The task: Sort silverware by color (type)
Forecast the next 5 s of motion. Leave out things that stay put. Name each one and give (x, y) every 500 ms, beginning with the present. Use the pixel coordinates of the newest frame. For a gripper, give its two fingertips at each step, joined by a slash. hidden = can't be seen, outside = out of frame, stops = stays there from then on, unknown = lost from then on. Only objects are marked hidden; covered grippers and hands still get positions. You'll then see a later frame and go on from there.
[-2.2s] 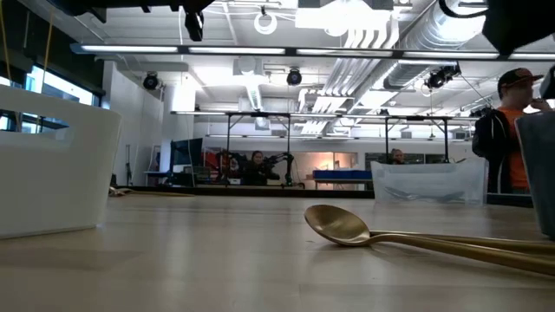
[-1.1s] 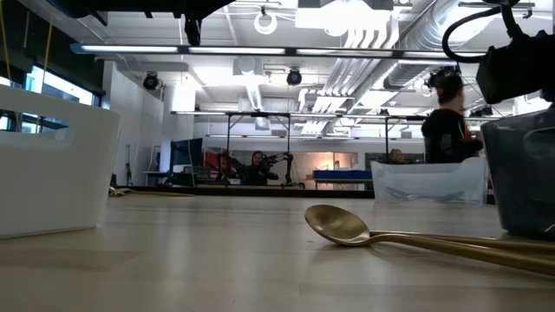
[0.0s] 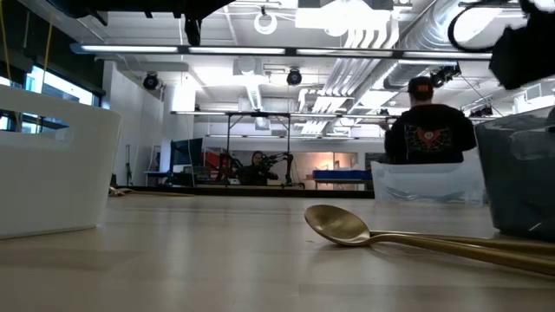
robot's left gripper: outside outside outside outside outside outside outside outside outside outside (204, 96)/(207, 94)
robot's right gripper: outside outside/(529, 61) outside outside outside outside outside outside outside outside (298, 1)/(298, 1)

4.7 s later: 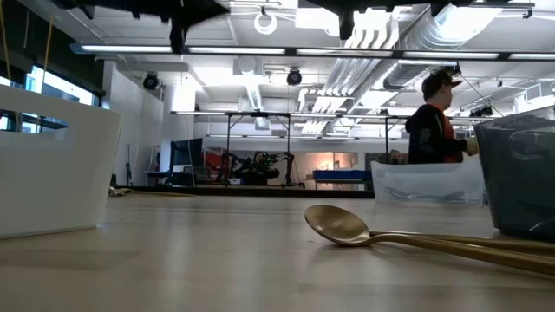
gold spoon: (146, 192) (146, 192) (146, 192) (146, 192) (146, 192) (147, 193) (149, 193) (180, 179) (208, 132) (220, 69) (232, 5)
robot's left gripper: (229, 9)/(230, 8) (182, 133)/(188, 132) (157, 181)/(168, 181) (151, 187)/(161, 188) (148, 196)/(159, 196) (148, 197)/(154, 197) (152, 197)/(152, 197) (192, 180)/(192, 180) (244, 86)/(244, 86) outside outside
robot's right gripper: outside (298, 4)/(298, 4) (298, 6)/(298, 6) (299, 14)/(299, 14) (299, 14)/(299, 14) (299, 13)/(299, 13) (299, 8)/(299, 8) (299, 7)/(299, 7) (299, 5)/(299, 5) outside outside

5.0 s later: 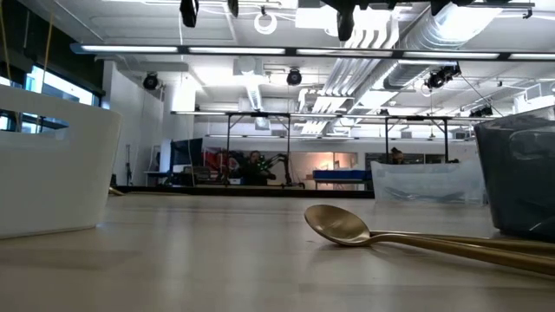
gold spoon: (232, 5) (232, 5) (232, 5) (232, 6) (232, 6) (249, 11) (250, 11) (250, 10) (249, 10) (249, 8) (256, 7)
robot's right gripper: outside outside outside outside outside/(298, 9) outside outside outside outside outside outside

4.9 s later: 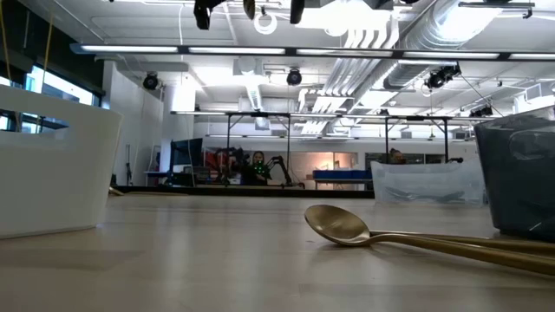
gold spoon: (249, 7) (283, 7) (345, 16) (369, 21) (348, 24) (303, 23) (263, 17) (261, 13) (261, 13) (249, 15) (230, 19)
robot's left gripper: outside outside outside outside outside (256, 12)/outside outside outside outside outside outside

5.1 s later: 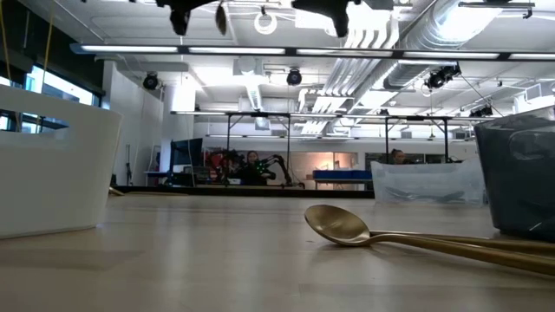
gold spoon: (221, 16) (207, 16) (196, 16) (196, 16) (188, 15) (82, 26) (38, 63) hidden hidden hidden hidden
robot's right gripper: outside/(292, 2) outside/(328, 11) outside outside outside outside outside outside outside outside (331, 2)/(331, 2)

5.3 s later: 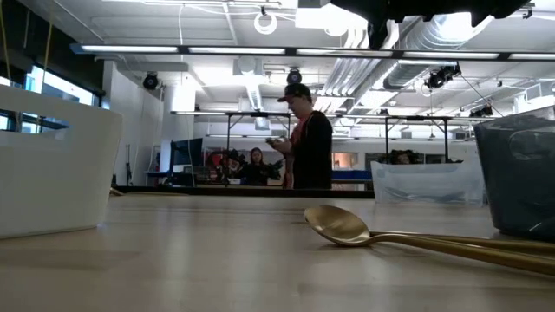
robot's left gripper: outside outside (239, 13)/(238, 2) (239, 10)/outside (238, 12)/(237, 1) (238, 11)/(237, 1) outside (236, 5)/(236, 5) (236, 11)/(236, 11) (235, 21)/(235, 21) (235, 23)/(235, 23)
robot's right gripper: outside outside outside outside outside outside (395, 23)/(395, 23) (432, 100)/(433, 106) (416, 126)/(421, 133) (451, 206)/(443, 208) (453, 233)/(442, 229)

